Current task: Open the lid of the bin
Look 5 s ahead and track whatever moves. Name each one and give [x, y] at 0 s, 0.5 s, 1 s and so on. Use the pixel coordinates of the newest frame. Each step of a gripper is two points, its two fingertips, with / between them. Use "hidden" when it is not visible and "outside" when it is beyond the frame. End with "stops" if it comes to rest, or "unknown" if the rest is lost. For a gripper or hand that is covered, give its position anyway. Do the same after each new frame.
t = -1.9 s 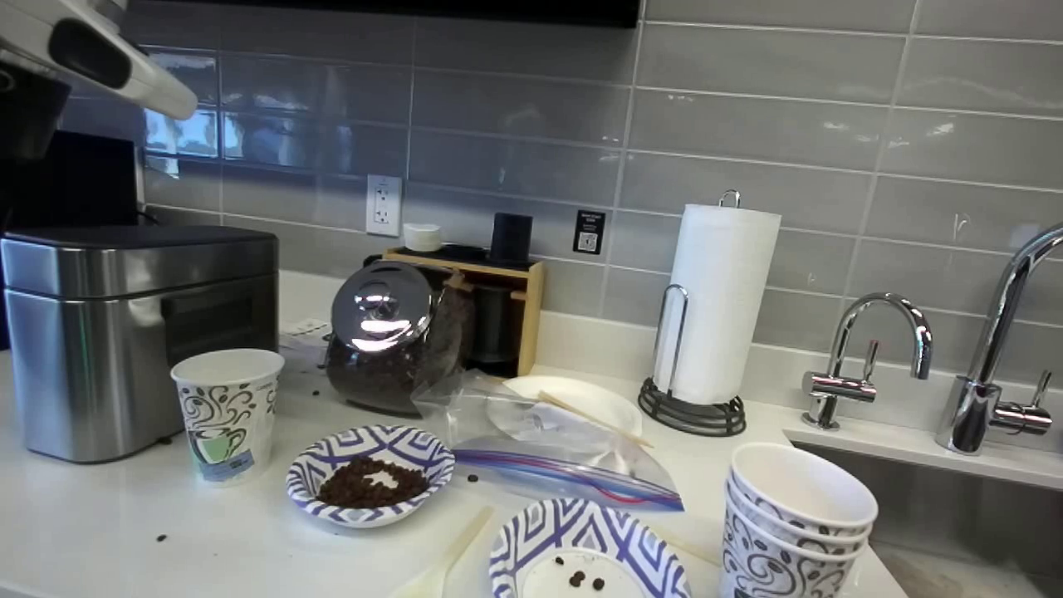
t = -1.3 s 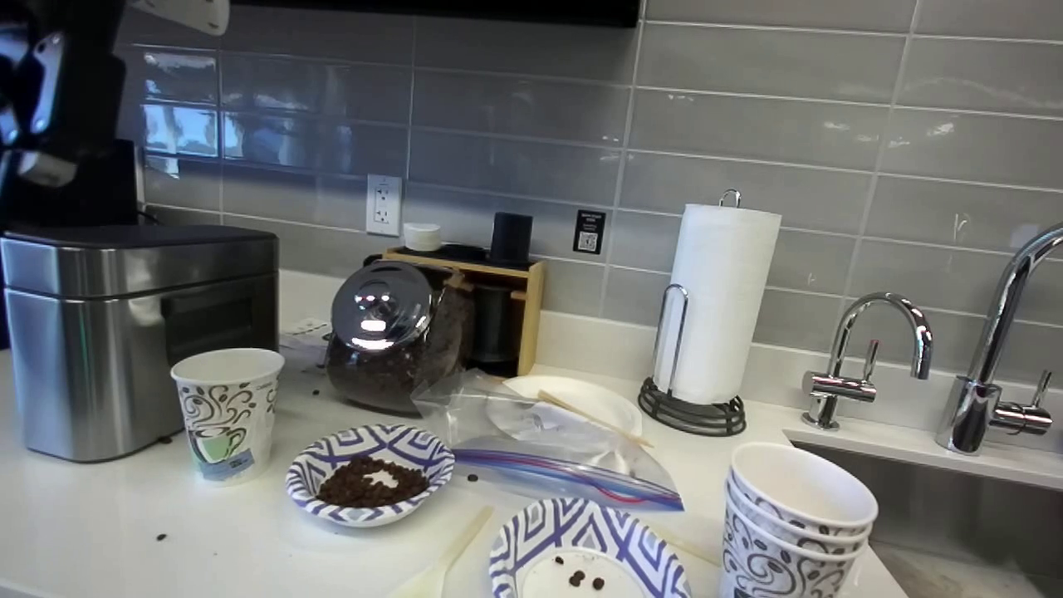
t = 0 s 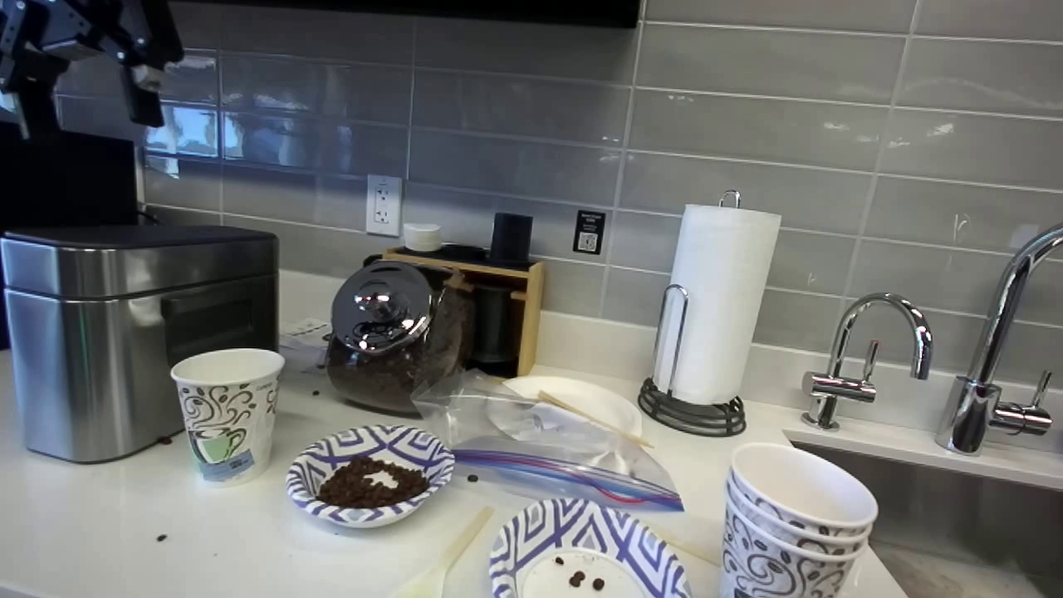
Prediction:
gripper: [152, 125]/[55, 144] [128, 120]/[51, 150] [154, 130]/[83, 160] [168, 139]/[101, 161] [160, 165]/[94, 186] [153, 180]/[94, 202] [168, 195]/[113, 218] [178, 204]/[124, 227] [181, 210]/[127, 233] [187, 211]/[135, 234] [189, 203]/[137, 229]

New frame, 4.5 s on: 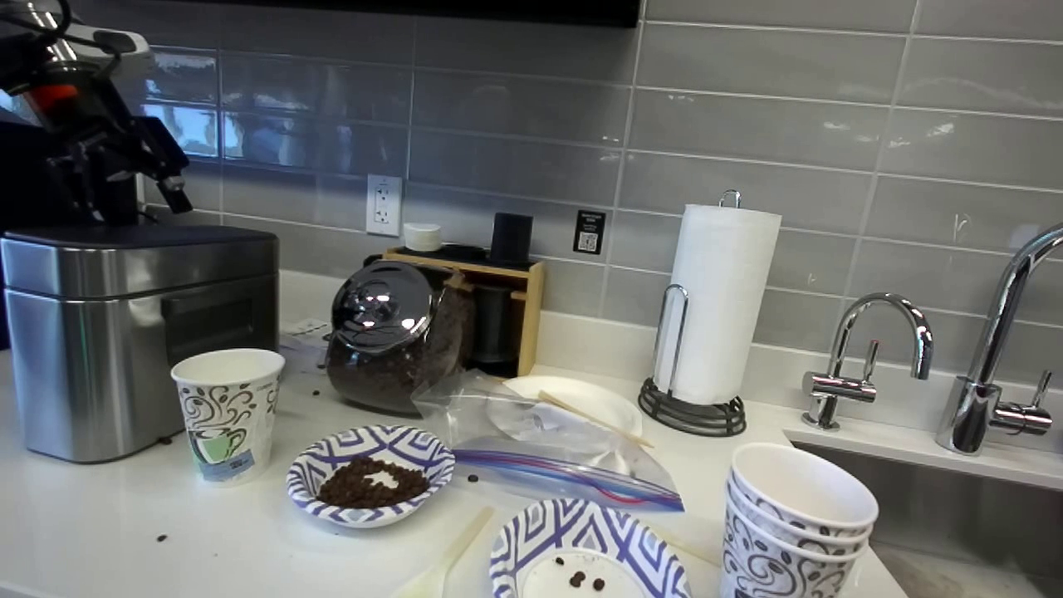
dark grey bin lid: [141, 236] [145, 232] [149, 227] [154, 218] [160, 203] [171, 194] [191, 191] [205, 196] stops
gripper: [188, 211]/[135, 234] [189, 203]/[137, 228] [190, 192]/[137, 220] [202, 165]/[152, 196] [218, 145]/[171, 178] [225, 137]/[180, 175] [215, 122]/[178, 165] [218, 125]/[185, 165] [221, 131]/[181, 144] [183, 125]/[140, 128] [131, 77]/[85, 86]

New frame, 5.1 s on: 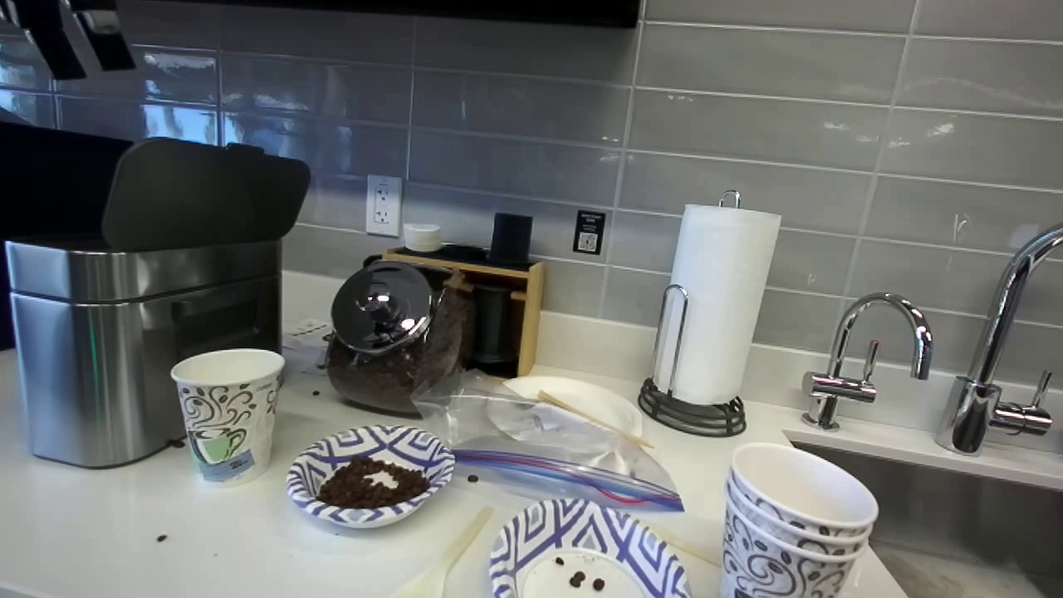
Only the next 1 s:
gripper: [125, 69]/[78, 79] [101, 21]/[57, 40] [101, 13]/[58, 34]

